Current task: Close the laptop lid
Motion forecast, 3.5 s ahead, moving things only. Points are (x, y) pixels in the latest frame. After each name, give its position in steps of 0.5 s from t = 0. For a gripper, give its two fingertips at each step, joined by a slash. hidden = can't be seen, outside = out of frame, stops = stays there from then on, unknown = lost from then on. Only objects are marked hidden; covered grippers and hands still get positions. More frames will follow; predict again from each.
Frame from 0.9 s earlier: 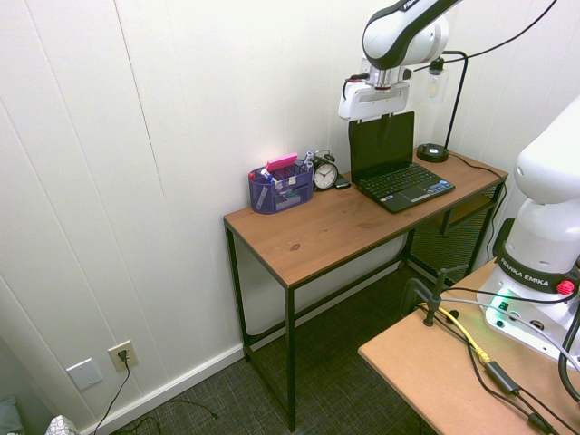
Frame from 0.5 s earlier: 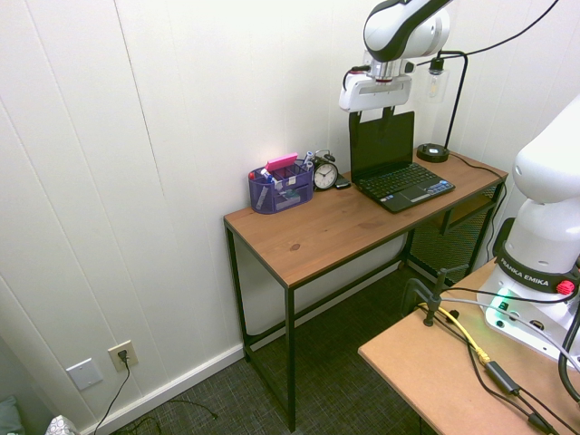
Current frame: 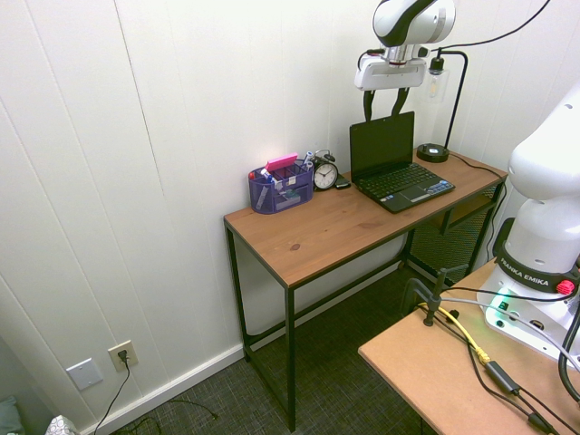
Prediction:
black laptop: (395, 166) (395, 166) (395, 166) (395, 166) (395, 166) (395, 166) (399, 171) (402, 176)
robot gripper: (368, 123)/(393, 120) (374, 112)/(399, 110) (373, 106)/(395, 105) (371, 109)/(386, 109) (372, 116)/(382, 116) (374, 123)/(377, 123) (385, 137)/(388, 137) (396, 150)/(399, 150)

